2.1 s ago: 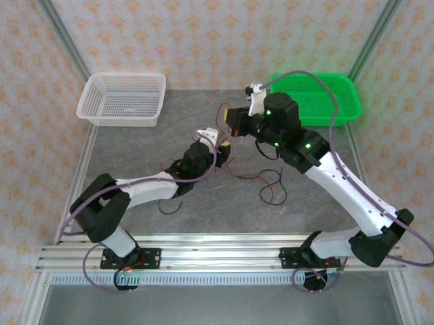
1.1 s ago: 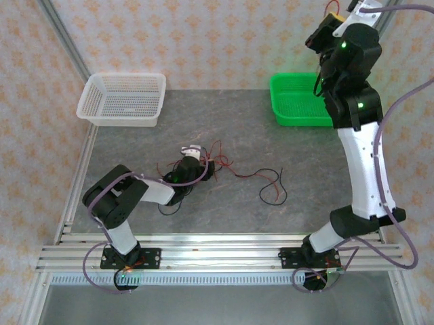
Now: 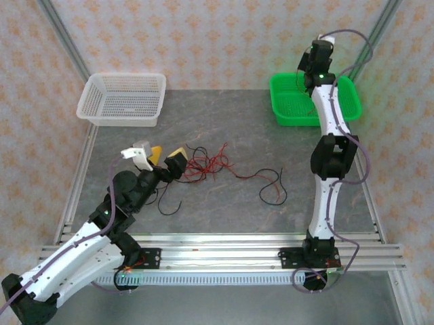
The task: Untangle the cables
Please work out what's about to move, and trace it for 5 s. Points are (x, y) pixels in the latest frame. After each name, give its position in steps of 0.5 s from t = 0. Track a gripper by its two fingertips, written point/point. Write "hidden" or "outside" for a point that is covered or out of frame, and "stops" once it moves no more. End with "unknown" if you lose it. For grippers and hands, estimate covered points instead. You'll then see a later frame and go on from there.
red cable: (303, 88) (311, 102) stops
red cable: (209, 162) (209, 162) (209, 162) (209, 162) (209, 162) (209, 162) (214, 152) (219, 140) (218, 125) (219, 119) (220, 120)
black cable: (172, 189) (172, 189) (172, 189) (172, 189) (172, 189) (172, 189) (180, 185) (187, 183) stops
black cable: (205, 160) (205, 160) (205, 160) (205, 160) (205, 160) (205, 160) (207, 153) (209, 149) stops
black cable: (176, 181) (176, 181) (176, 181) (176, 181) (176, 181) (176, 181) (181, 179) (185, 178) stops
red cable: (189, 172) (189, 172) (189, 172) (189, 172) (189, 172) (189, 172) (195, 168) (200, 165) stops
robot's left gripper: (161, 147)/(182, 148) (162, 151)/(181, 149) (175, 160)/(193, 157) (196, 140)/(216, 142) (222, 141)/(237, 148) (220, 145)/(225, 149) (224, 138)/(224, 138) (226, 104)/(226, 104) (219, 92)/(219, 92) stops
robot's right gripper: (314, 57)/(314, 57) (302, 97)/(305, 98) (297, 99)/(316, 108) (304, 92)/(326, 104) (296, 132)/(316, 141) (292, 138)/(312, 147) (285, 149)/(302, 157) (241, 157)/(252, 158) (223, 146)/(234, 147) (223, 143)/(238, 138) (219, 127)/(231, 119)

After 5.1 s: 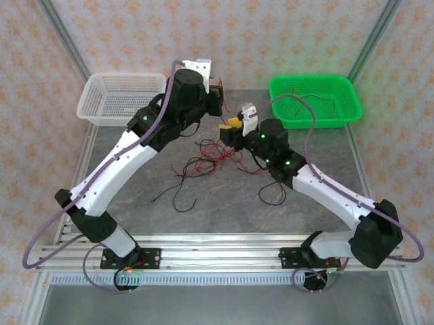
red cable: (220, 120) (228, 106) (297, 73) (309, 98) (309, 105) (313, 104) stops
black cable: (188, 183) (188, 183) (188, 183) (188, 183) (188, 183) (188, 183) (188, 183) (188, 183) (189, 183) (191, 183) (195, 169)
robot's left gripper: (219, 89)/(219, 89) (202, 95)/(226, 97) (180, 120)/(204, 120) (170, 138)/(193, 137) (166, 148)/(189, 143) (169, 145)/(190, 140) (179, 157)/(197, 153) (179, 170)/(193, 165) (165, 197)/(179, 191) (176, 196)/(186, 193) (185, 186)/(185, 186)
robot's right gripper: (220, 126)/(229, 121) (238, 106)/(238, 106) (300, 70)/(300, 70) (319, 84)/(319, 84) (316, 95)/(316, 95) (313, 94)/(326, 103) (315, 95)/(330, 104) (287, 136)/(303, 142) (282, 150)/(297, 156) (281, 153)/(294, 160) (276, 156)/(289, 162)

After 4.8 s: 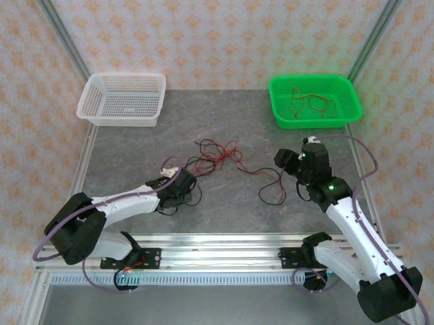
black cable: (192, 179) (200, 154) (207, 161) (206, 158) (203, 150) (190, 125) (150, 97) (122, 79) (112, 64) (111, 56) (118, 64)
black cable: (210, 149) (210, 149) (212, 155) (212, 156) (212, 156) (217, 155) (224, 158) (228, 160) stops
black cable: (186, 178) (195, 171) (205, 171) (206, 172) (208, 171) (212, 166) (232, 164) (243, 163) stops
red cable: (201, 165) (203, 165) (204, 175) (205, 175) (206, 175) (209, 169) (220, 172) (227, 175) stops
red cable: (258, 174) (258, 174) (258, 174) (258, 174) (258, 174) (258, 174) (265, 176) (269, 177) stops
robot's left gripper: (182, 194)/(182, 194) (195, 152)/(195, 152) (200, 141)/(200, 141) (202, 138)/(202, 138) (201, 135)/(201, 135) (174, 96)/(174, 96) (133, 67)/(133, 67) (93, 50)/(93, 50) (95, 42)/(95, 42) (75, 10)/(75, 10) (118, 49)/(118, 49)
robot's right gripper: (280, 154)/(293, 160) (250, 164)/(262, 168) (214, 159)/(223, 161) (203, 150)/(213, 146) (209, 135)/(209, 135) (236, 142)/(237, 142) (268, 151)/(268, 151) (271, 154)/(284, 159) (263, 152)/(283, 159) (266, 161)/(286, 166) (269, 163)/(287, 170)

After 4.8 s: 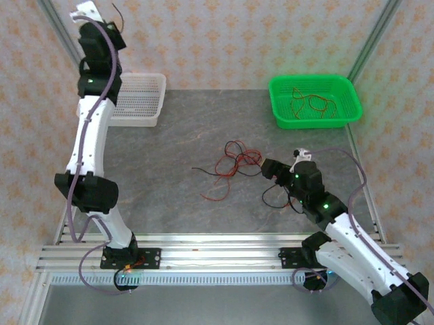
black cable: (114, 57) (123, 74) (133, 92) (138, 103) stops
black cable: (228, 160) (228, 160) (228, 160) (228, 160) (228, 160) (228, 159) (230, 154) (229, 148) (225, 150) stops
black cable: (243, 163) (243, 163) (243, 163) (243, 163) (243, 163) (244, 163) (245, 159) (240, 159) (232, 170) stops
red cable: (227, 175) (227, 175) (227, 175) (227, 175) (227, 175) (227, 175) (232, 166) (234, 159) (227, 168) stops
robot's left gripper: (95, 23)/(95, 23) (132, 82)/(132, 82) (130, 100)/(140, 96) (124, 94)/(142, 87) (170, 122)/(189, 119) (173, 148)/(191, 144) (175, 155)/(191, 151) (190, 150)/(202, 148) (201, 142)/(215, 144) (191, 142)/(203, 149) (218, 140)/(224, 153)
robot's right gripper: (266, 161)/(285, 167) (270, 167)/(288, 174) (270, 167)/(288, 174) (269, 166)/(289, 174) (262, 171)/(279, 174) (252, 164)/(260, 163) (251, 149)/(251, 149) (241, 136)/(241, 136) (236, 132)/(236, 132) stops

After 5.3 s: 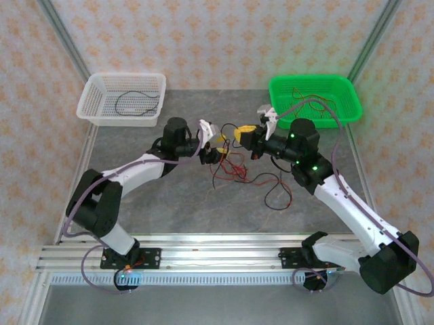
black cable: (226, 147) (224, 142) (255, 99) (255, 106) (236, 131) (224, 143) (224, 143) (223, 144) (218, 149) (213, 154) (211, 155)
black cable: (232, 169) (227, 164) (211, 164) (212, 159) (211, 170) (211, 177) stops
red cable: (227, 167) (222, 165) (212, 162) (207, 165) stops
red cable: (263, 182) (262, 180) (254, 178) stops
robot's left gripper: (225, 138)/(230, 151) (228, 144)/(228, 144) (206, 145)/(206, 145) (192, 132)/(200, 134) (195, 131)/(208, 139) (215, 126)/(225, 141) (217, 125)/(223, 135) (211, 122)/(224, 140) (202, 133)/(217, 153) (199, 123)/(217, 145) (210, 134)/(210, 134)
robot's right gripper: (236, 131)/(236, 131) (240, 128)/(240, 128) (278, 90)/(278, 90) (279, 96)/(279, 96) (254, 117)/(254, 117) (236, 130)/(236, 130) (234, 134)/(234, 134) (238, 131)/(238, 131) (236, 123)/(237, 123) (226, 141)/(226, 141) (225, 143)/(225, 143)

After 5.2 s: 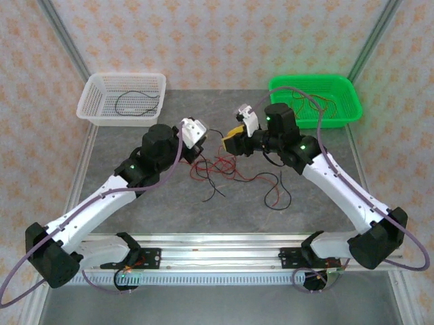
black cable: (210, 155) (188, 117) (154, 87) (133, 89) (132, 99) (136, 103) stops
robot's left gripper: (205, 131)/(205, 131) (174, 96)/(174, 96) (131, 61)/(131, 61) (100, 73)/(100, 73) (110, 93)/(110, 93) (107, 106)/(124, 94) (115, 85)/(132, 71) (107, 85)/(129, 73) (112, 119)/(131, 108) (112, 127)/(131, 116) (112, 127)/(132, 117)
robot's right gripper: (223, 141)/(229, 135) (234, 145)/(247, 138) (239, 151)/(252, 146) (241, 155)/(253, 151) (236, 161)/(247, 158) (232, 157)/(244, 155) (239, 157)/(252, 157) (234, 176)/(247, 178) (209, 168)/(218, 170) (205, 166)/(212, 168) (205, 168)/(211, 169)

